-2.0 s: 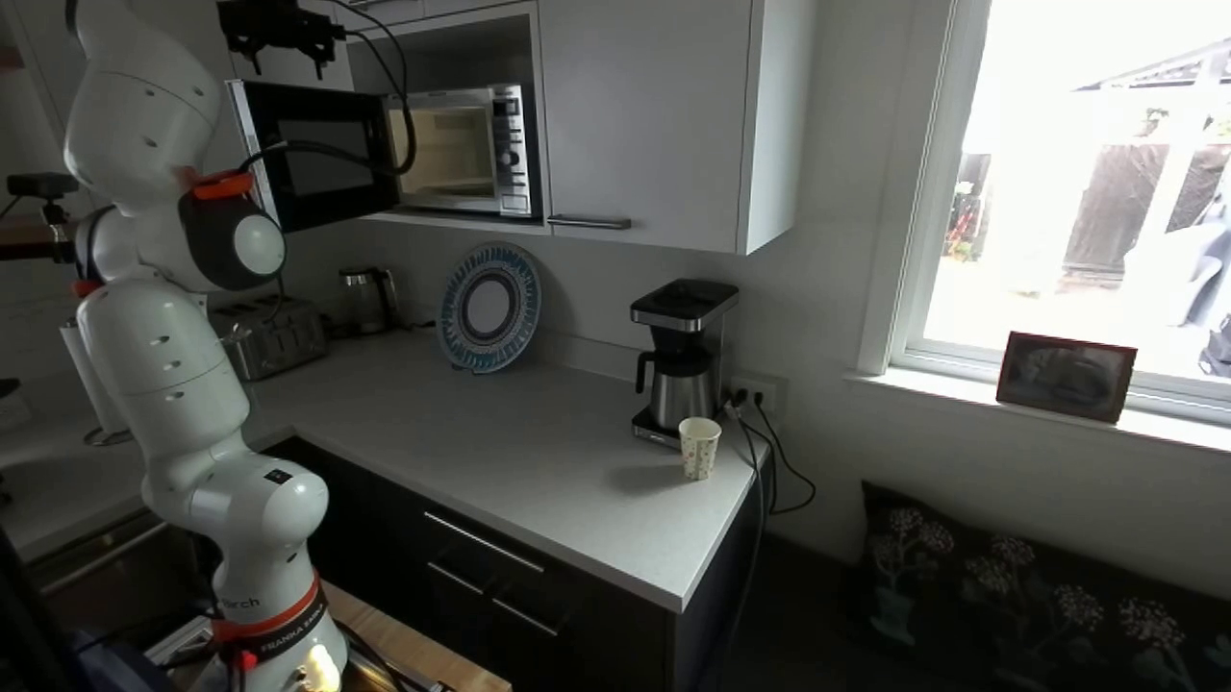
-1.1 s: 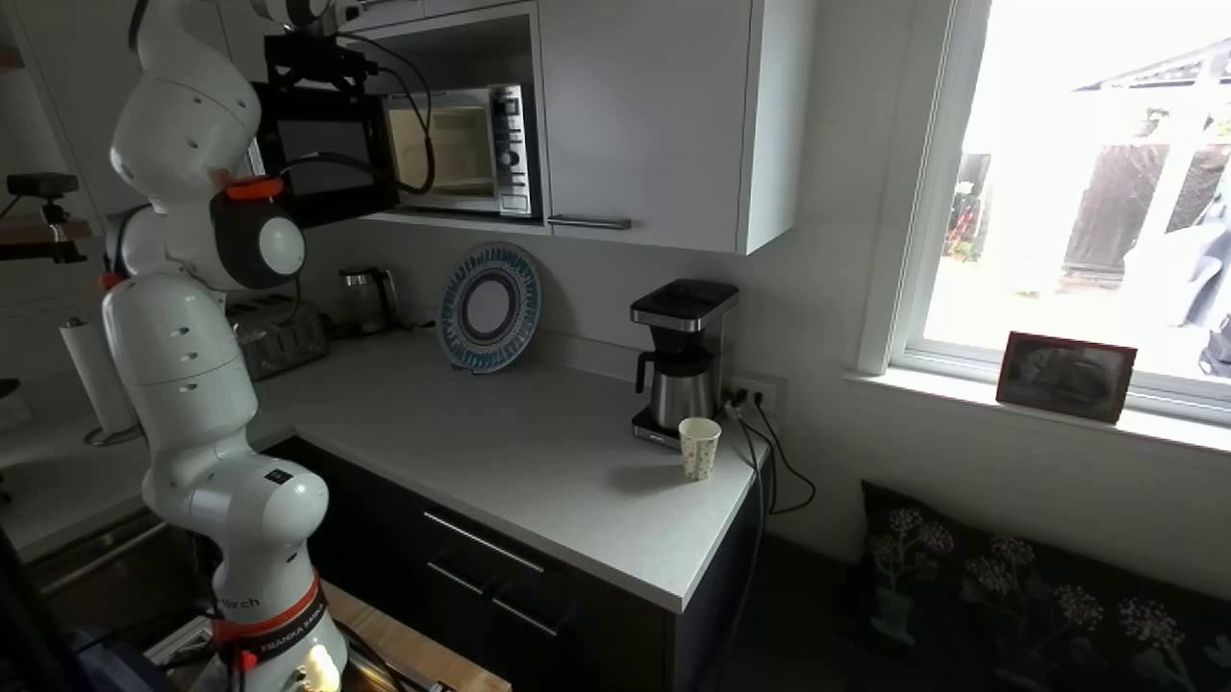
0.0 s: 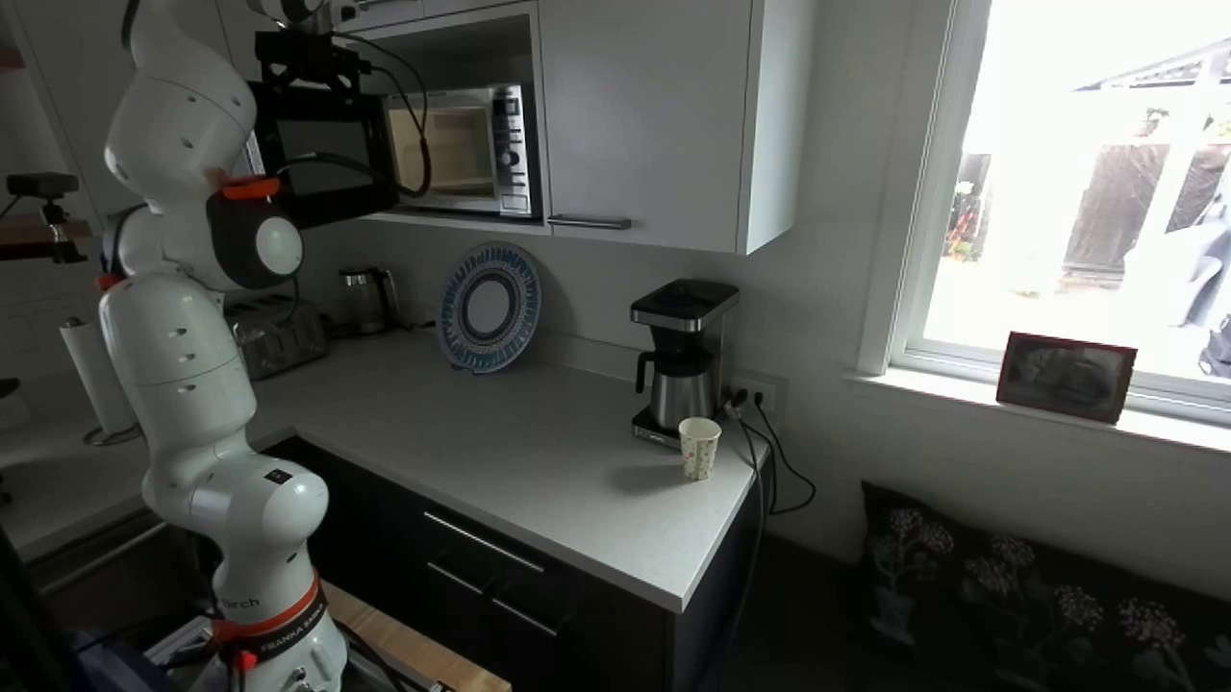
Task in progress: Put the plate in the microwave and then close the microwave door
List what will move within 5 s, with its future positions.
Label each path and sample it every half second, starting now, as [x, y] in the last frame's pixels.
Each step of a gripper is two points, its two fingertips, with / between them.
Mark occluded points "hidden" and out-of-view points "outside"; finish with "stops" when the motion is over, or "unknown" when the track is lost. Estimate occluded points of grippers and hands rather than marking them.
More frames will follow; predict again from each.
microwave door: [317, 154] [317, 154] [317, 154] [317, 154] [320, 154] [327, 154] [339, 154] [357, 154] [373, 152] [380, 152] [390, 152]
gripper: [345, 114]/[293, 106] [347, 116]/[295, 109] [323, 116]/[266, 115] [289, 112]/[229, 112] [287, 120]/[230, 120] [296, 118]/[244, 123] [317, 110]/[272, 124] [350, 98]/[313, 122] [380, 94]/[349, 125] [387, 95]/[357, 127] [404, 72]/[381, 108]

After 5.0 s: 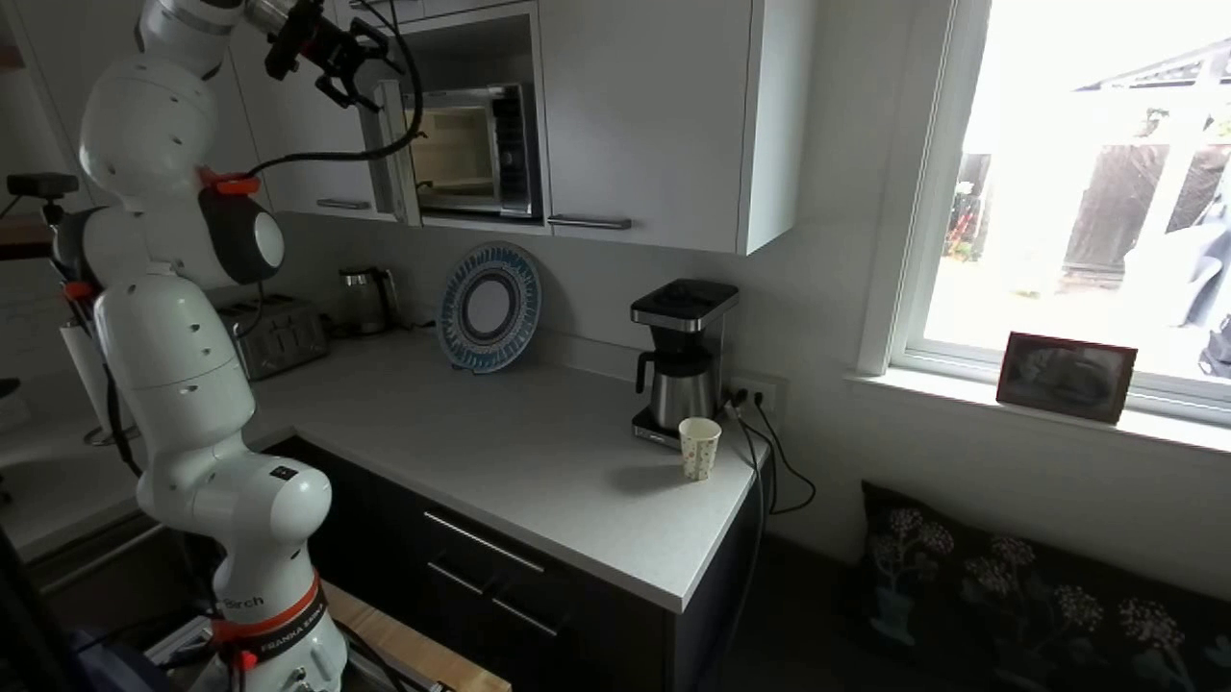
microwave door: [390, 152] [401, 152] [406, 151] [410, 151] [417, 150] [428, 150] stops
gripper: [404, 72]/[381, 108] [417, 64]/[401, 105] [405, 64]/[395, 99] [405, 99]/[402, 107] [431, 119]/[431, 119] [460, 125]/[459, 126] [474, 126]/[473, 126] [476, 126]/[476, 127] [479, 127]/[479, 127] [482, 127]/[481, 129] [468, 118]/[455, 139]

